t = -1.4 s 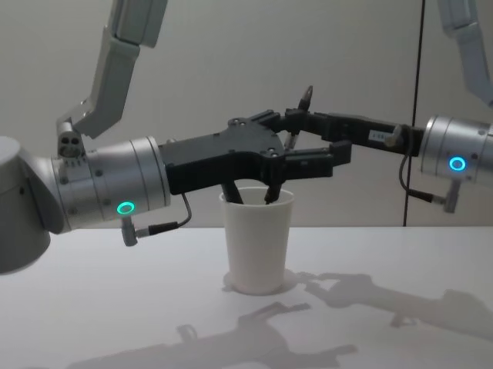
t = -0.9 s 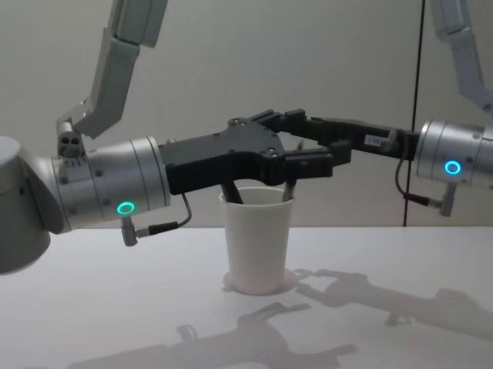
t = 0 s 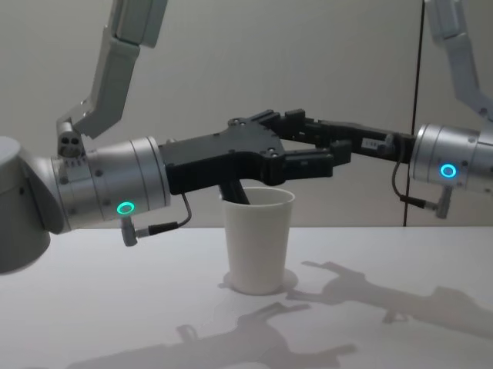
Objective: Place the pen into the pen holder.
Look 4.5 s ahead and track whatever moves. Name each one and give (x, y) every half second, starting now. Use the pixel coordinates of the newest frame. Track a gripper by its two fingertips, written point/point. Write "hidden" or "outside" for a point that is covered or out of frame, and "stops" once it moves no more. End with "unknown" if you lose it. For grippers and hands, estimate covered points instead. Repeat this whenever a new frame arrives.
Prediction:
left gripper: (301, 119)/(346, 151) (301, 119)/(346, 151) (301, 119)/(346, 151) (301, 119)/(346, 151) (301, 119)/(346, 151) (301, 119)/(346, 151) (296, 122)/(342, 154) (277, 131)/(329, 160) (253, 142)/(310, 169) (228, 152)/(290, 178)
right gripper: (272, 127)/(302, 133) (279, 122)/(309, 128) (287, 116)/(317, 124) (307, 111)/(335, 119) (329, 109)/(356, 117) (341, 108)/(367, 116) stops

